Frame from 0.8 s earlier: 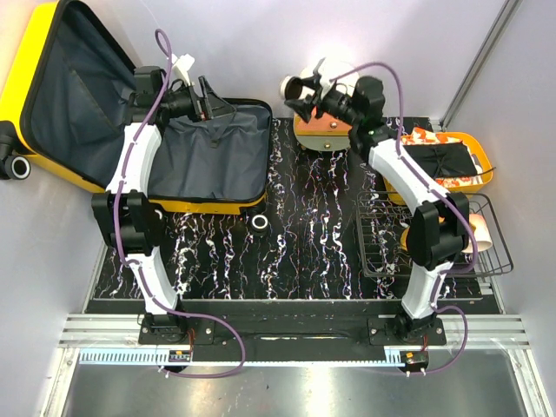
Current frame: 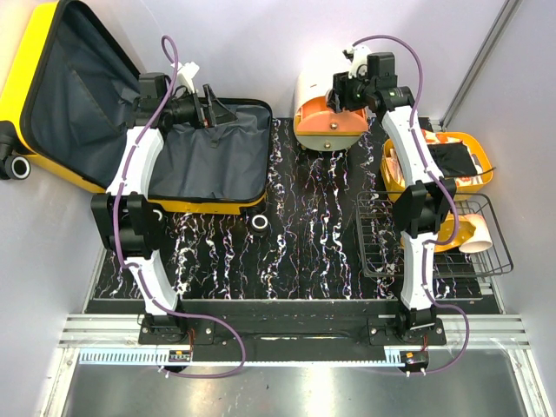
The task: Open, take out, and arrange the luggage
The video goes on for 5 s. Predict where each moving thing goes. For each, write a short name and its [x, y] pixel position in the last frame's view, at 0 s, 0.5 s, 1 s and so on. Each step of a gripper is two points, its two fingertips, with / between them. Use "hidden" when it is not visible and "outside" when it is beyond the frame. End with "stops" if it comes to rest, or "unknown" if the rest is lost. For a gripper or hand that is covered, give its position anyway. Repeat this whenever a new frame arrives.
rounded white organizer with colored drawers: [329, 106] [329, 106] [329, 106] [329, 106] [329, 106] [329, 106] [329, 104] [330, 104] [332, 103] [339, 101] [361, 101]
robot's right gripper: [328, 104]/[345, 100] [328, 108]/[345, 106] [325, 109]/[347, 108] [326, 111]/[346, 108] [335, 122]/[342, 121] [330, 112]/[339, 111] [327, 109]/[337, 107] [271, 83]/[289, 62] [282, 115]/[293, 93] [295, 115]/[303, 92] [315, 112]/[325, 90]

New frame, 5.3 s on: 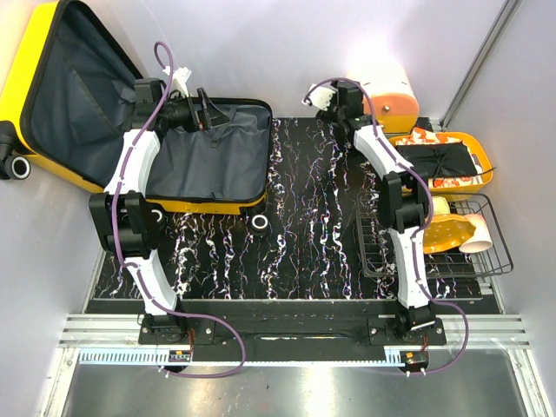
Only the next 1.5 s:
rounded white organizer with colored drawers: [382, 101] [410, 101] [420, 101] [420, 101]
robot's left gripper: [212, 123]/[229, 119] [212, 123]/[229, 119] [209, 121]/[226, 118] [177, 115]/[202, 116]
robot's right gripper: [340, 112]/[351, 91] [369, 111]/[383, 90] [371, 111]/[390, 90] [365, 82]/[393, 64]

